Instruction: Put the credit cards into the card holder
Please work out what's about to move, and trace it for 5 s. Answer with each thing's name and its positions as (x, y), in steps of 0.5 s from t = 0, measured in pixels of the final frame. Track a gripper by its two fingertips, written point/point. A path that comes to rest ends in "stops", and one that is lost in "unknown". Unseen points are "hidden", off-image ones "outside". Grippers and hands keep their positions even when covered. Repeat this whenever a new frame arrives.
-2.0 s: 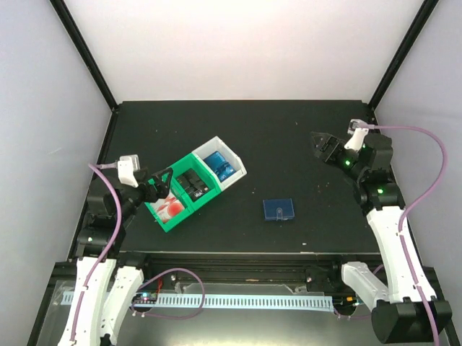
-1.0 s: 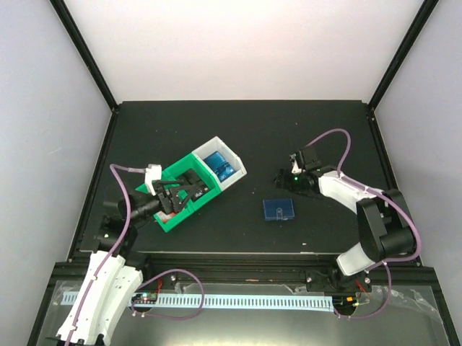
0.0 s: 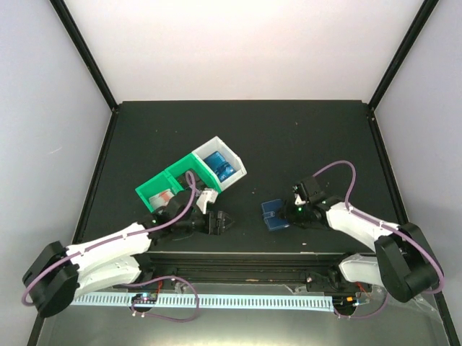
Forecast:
blue card holder: (276, 215) (270, 212) (269, 211) (267, 211) (265, 212) (264, 209) (259, 201) (256, 200) (257, 200) (255, 201) (255, 206)
left gripper: (234, 220)/(233, 223) (258, 213)/(258, 217) (264, 210)/(263, 215) (259, 209)/(258, 215) (258, 210)/(257, 215) (257, 209)/(256, 214) (252, 204)/(251, 210) (251, 201)/(251, 205) (245, 201)/(245, 204) (244, 202)/(244, 205) (243, 206)/(243, 210)
right gripper: (279, 210)/(280, 217) (274, 212)/(276, 218) (272, 211)/(273, 217) (267, 210)/(269, 216) (266, 211)/(267, 217) (267, 209)/(269, 215) (264, 203)/(265, 208) (261, 203)/(261, 208) (261, 204)/(262, 208) (259, 205)/(260, 208) (258, 208)/(259, 212)

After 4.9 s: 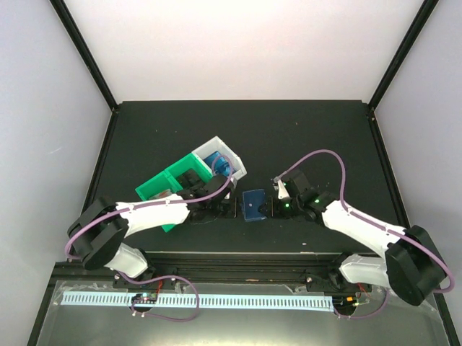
blue card holder: (254, 205) (258, 210) (261, 210) (264, 209) (265, 208) (258, 209) (259, 209) (260, 207) stops
right gripper: (259, 208)/(260, 211) (255, 212)/(256, 216) (260, 210)/(262, 217) (270, 207)/(273, 216) (271, 204)/(273, 213) (261, 203)/(264, 211) (258, 206)/(261, 215) (258, 208)/(262, 217) (257, 209)/(261, 218) (255, 209)/(259, 218) (255, 203)/(258, 211)

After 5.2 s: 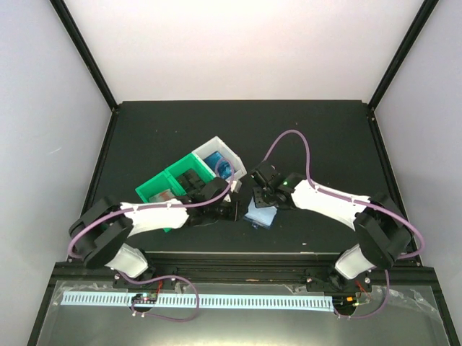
blue card holder: (263, 208) (264, 206) (264, 205) (263, 207) (256, 211) (250, 212) (248, 213) stops
left gripper: (245, 209)/(244, 213) (254, 206)/(252, 211) (253, 205)/(252, 210) (251, 206)/(250, 210) (248, 205)/(246, 210) (241, 213)/(239, 217) (241, 213)/(240, 218) (240, 213)/(239, 218) (241, 213)/(240, 218) (235, 204)/(234, 210) (207, 189)/(205, 194)
right gripper: (255, 200)/(258, 208) (256, 199)/(260, 206) (261, 199)/(263, 207) (264, 203)/(266, 211) (261, 213)/(263, 219) (252, 217)/(255, 222) (248, 215)/(251, 220) (242, 216)/(245, 221) (247, 209)/(250, 216) (246, 214)/(250, 223) (241, 215)/(246, 225)

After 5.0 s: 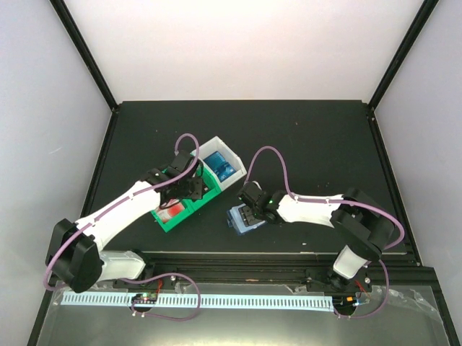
green and white card bins: (191, 184) (191, 184) (203, 173) (204, 169) (202, 166) (203, 167) (203, 168) (204, 168) (205, 168) stops
red and white credit card: (167, 205) (167, 205) (181, 195) (183, 191) (178, 186) (179, 187) (179, 188) (181, 190) (184, 191) (187, 193) (189, 195)
left gripper: (205, 187)/(203, 193) (196, 197)/(191, 203) (205, 188)/(200, 194) (206, 187)/(201, 192) (203, 186)/(198, 192) (201, 188)/(196, 194) (199, 190)/(194, 195) (197, 192)/(193, 197) stops

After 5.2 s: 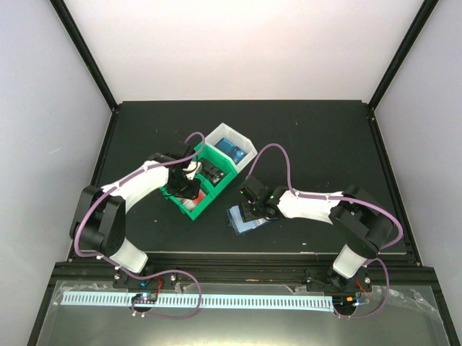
red and white credit card: (190, 195) (190, 196) (190, 196) (191, 197) (193, 199) (200, 188) (217, 172) (225, 173) (231, 176) (253, 190) (259, 198)
left gripper: (198, 195)/(193, 200) (199, 197)/(195, 202) (202, 199)/(198, 204) (202, 200)/(199, 205) (199, 198)/(195, 203) (201, 186)/(199, 190) (215, 170)/(215, 173) (223, 171)/(223, 174) (224, 176)/(223, 182) (234, 194)/(232, 199) (239, 205)/(237, 210)
right gripper: (240, 213)/(245, 222) (240, 213)/(244, 222) (239, 212)/(243, 221) (238, 212)/(243, 221) (238, 212)/(243, 221) (240, 200)/(243, 209) (234, 179)/(235, 185) (230, 176)/(230, 179) (234, 177)/(234, 180) (255, 190)/(256, 193) (260, 198)/(261, 200)

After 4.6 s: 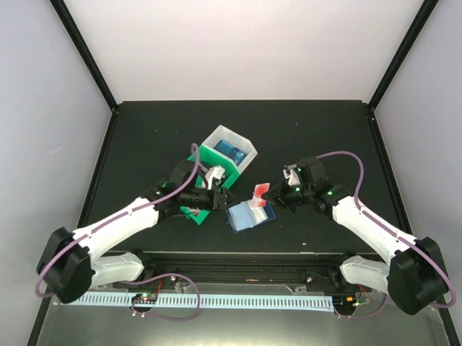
red and white credit card: (261, 195) (258, 199) (256, 202) (255, 207) (254, 208) (253, 213) (250, 214) (248, 215) (246, 216) (242, 217) (242, 217)
left gripper: (238, 200)/(236, 204) (239, 208)/(237, 212) (240, 215)/(239, 219) (233, 216)/(232, 219) stops
right gripper: (262, 195)/(263, 197) (260, 199)/(261, 201) (258, 202)/(258, 205) (256, 205)/(257, 208) (255, 207)/(255, 210) (254, 212)/(255, 215) (251, 212)/(251, 215) (247, 213)/(248, 215) (247, 210)/(248, 215) (241, 214)/(242, 218) (244, 214)/(246, 220)

